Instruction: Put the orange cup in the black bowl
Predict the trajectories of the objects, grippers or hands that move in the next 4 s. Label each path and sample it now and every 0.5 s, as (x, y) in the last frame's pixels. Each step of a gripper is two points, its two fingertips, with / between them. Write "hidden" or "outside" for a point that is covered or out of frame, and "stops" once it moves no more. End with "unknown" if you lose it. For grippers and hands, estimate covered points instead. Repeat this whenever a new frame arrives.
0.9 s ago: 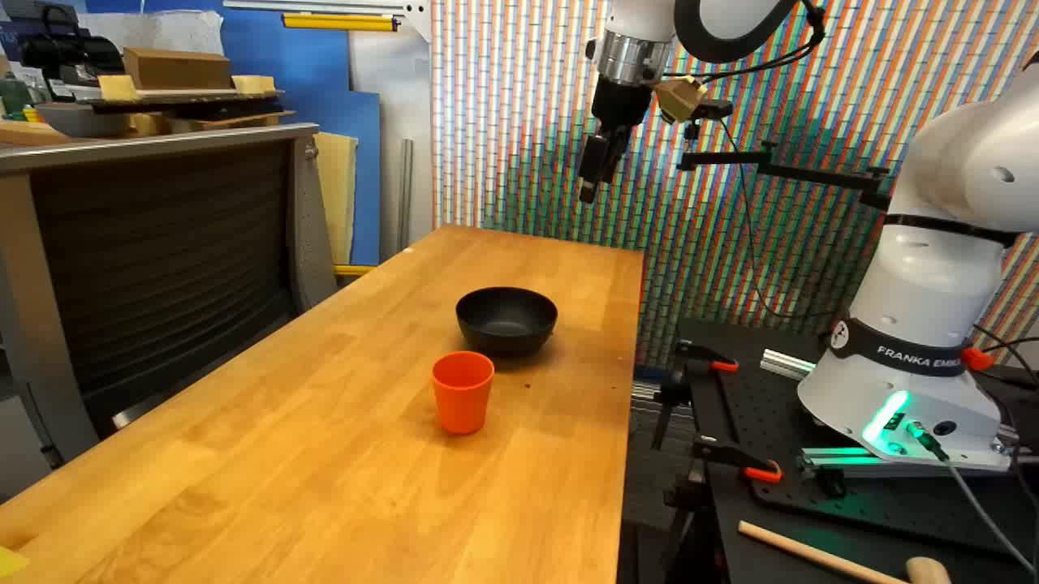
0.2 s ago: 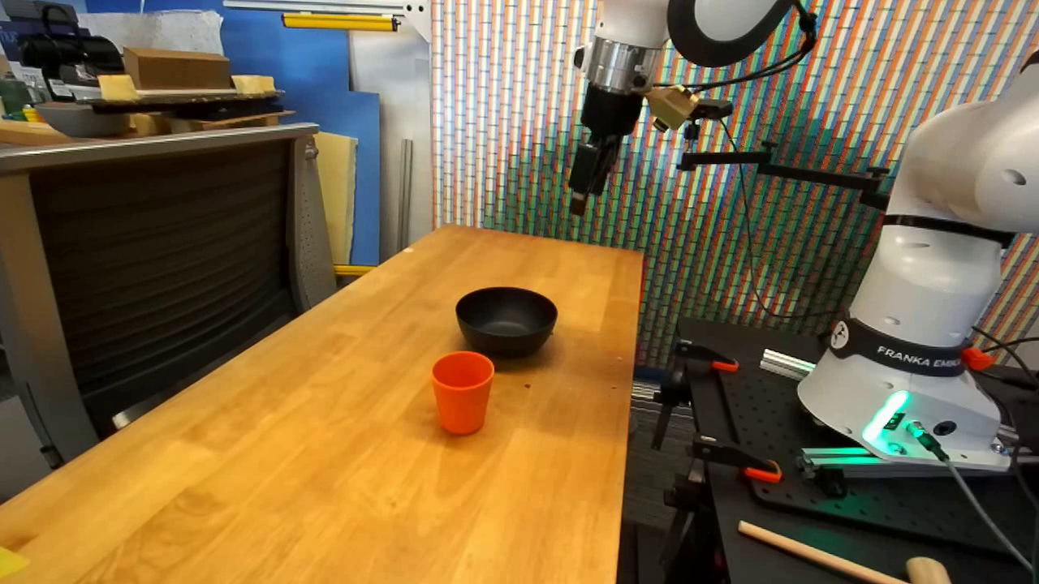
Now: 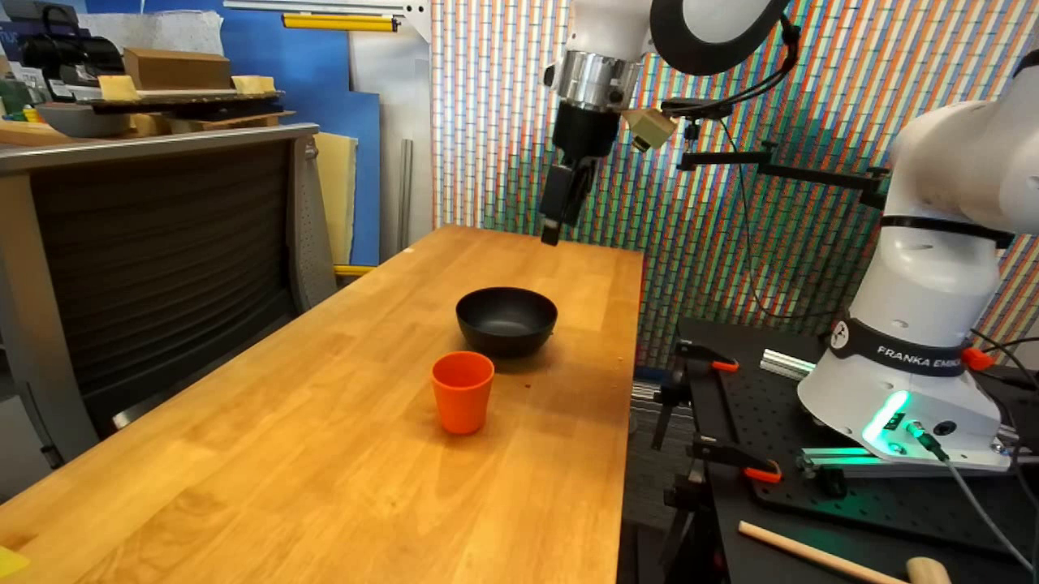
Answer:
orange cup: (463, 391) (463, 391) (463, 391) (461, 388) (448, 335) (481, 272) (495, 291) (509, 309) (519, 323)
gripper: (568, 224)/(550, 243) (499, 300)/(478, 329) (480, 360)/(464, 388) (460, 371)/(456, 378) (456, 313)/(455, 315) (493, 258)/(492, 259) (531, 314)/(529, 315) (529, 296)/(509, 307) (533, 225)/(506, 240)

